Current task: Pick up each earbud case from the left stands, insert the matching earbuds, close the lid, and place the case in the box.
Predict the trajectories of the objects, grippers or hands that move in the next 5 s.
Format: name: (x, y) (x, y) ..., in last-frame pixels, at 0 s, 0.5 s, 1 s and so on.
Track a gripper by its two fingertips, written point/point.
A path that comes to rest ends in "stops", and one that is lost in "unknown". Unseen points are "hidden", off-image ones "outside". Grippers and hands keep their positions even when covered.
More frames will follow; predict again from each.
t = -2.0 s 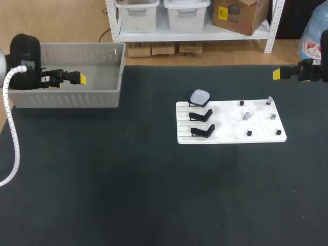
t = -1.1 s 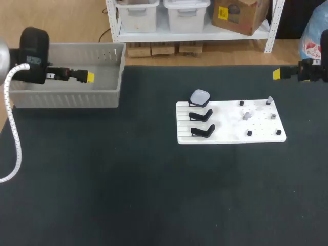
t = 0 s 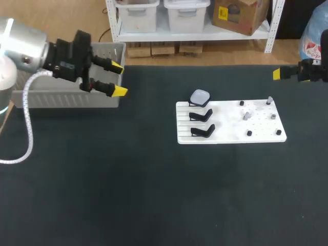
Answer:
robot's left gripper: (122, 72)/(125, 91) (133, 72)/(133, 91) (137, 79)/(138, 98) (155, 82)/(155, 100) (168, 84)/(167, 99) (175, 87)/(175, 101) (182, 92)/(182, 103) (188, 91)/(188, 102) (193, 92)/(192, 101) (196, 93)/(195, 102) (196, 94)/(195, 104)

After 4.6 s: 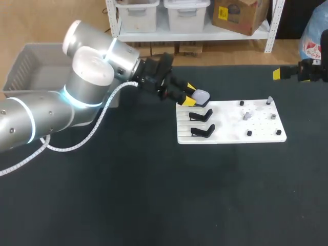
robot's left gripper: (195, 93)/(194, 102) (196, 95)/(195, 104) (197, 95)/(196, 104) (198, 96)/(197, 103) (197, 96)/(197, 100) (196, 87)/(196, 92) (195, 94)/(194, 100) (195, 97)/(194, 103) stops
robot's right gripper: (275, 77)/(298, 78) (275, 77)/(298, 78) (275, 77)/(298, 78) (275, 77)/(298, 78) (275, 77)/(298, 78) (275, 77)/(298, 78) (275, 77)/(298, 78) (275, 77)/(298, 78) (275, 77)/(298, 78) (270, 82)/(293, 83) (248, 102)/(270, 100)

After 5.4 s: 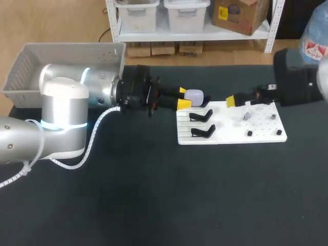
robot's right gripper: (229, 104)/(250, 102) (206, 107)/(229, 105) (196, 109)/(218, 106) (197, 104)/(220, 102) (195, 102)/(218, 100) (195, 100)/(218, 98) (198, 81)/(221, 77) (221, 80)/(244, 66) (252, 90)/(278, 73) (260, 99)/(285, 80) (263, 103)/(282, 88)

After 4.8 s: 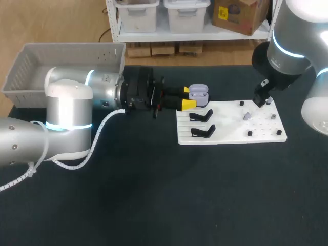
lavender earbud: (270, 100) (270, 100) (270, 100) (270, 100) (270, 100) (270, 100) (270, 100) (270, 99) (266, 95) (265, 92) (246, 101)
robot's right gripper: (261, 104)/(285, 86) (267, 104)/(279, 94) (267, 106)/(279, 98) (266, 104)/(277, 97) (266, 104)/(276, 98) (267, 103)/(276, 98) (268, 104)/(275, 100) (270, 103)/(274, 100) (265, 97)/(270, 95) (263, 95)/(269, 93) (245, 106)/(251, 105)

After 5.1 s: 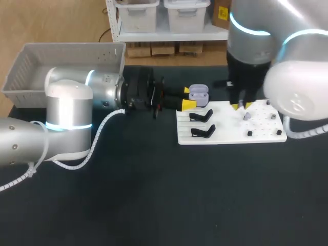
lavender earbud case: (198, 95) (200, 100) stops
lavender earbud: (241, 104) (231, 101) (226, 100) (217, 103) (208, 97) (207, 96) (205, 96) (203, 96) (204, 98) stops
robot's left gripper: (197, 96)/(196, 103) (198, 102)/(197, 109) stops
robot's right gripper: (239, 107)/(245, 107) (224, 104)/(231, 103) (224, 103)/(231, 103) (215, 106)/(222, 106) (206, 100)/(213, 100) (205, 98)/(212, 99) (201, 98)/(208, 98) (202, 99)/(208, 99) (203, 100)/(209, 100) stops

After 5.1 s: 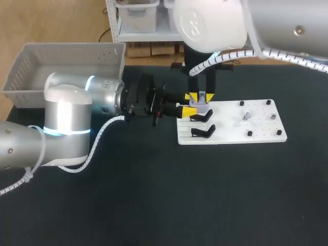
lavender earbud: (248, 116) (248, 116) (248, 116) (248, 116) (248, 116) (248, 116) (248, 116) (248, 116) (249, 113) (244, 102) (231, 92)
robot's right gripper: (200, 101)/(207, 102) (197, 99)/(225, 99) (223, 114)/(253, 114) (237, 117)/(258, 117) (243, 118)/(263, 119) (245, 116)/(259, 119) (244, 117)/(255, 120) (245, 117)/(251, 118) (246, 114)/(251, 115) (243, 103)/(249, 103) (227, 93)/(232, 92)

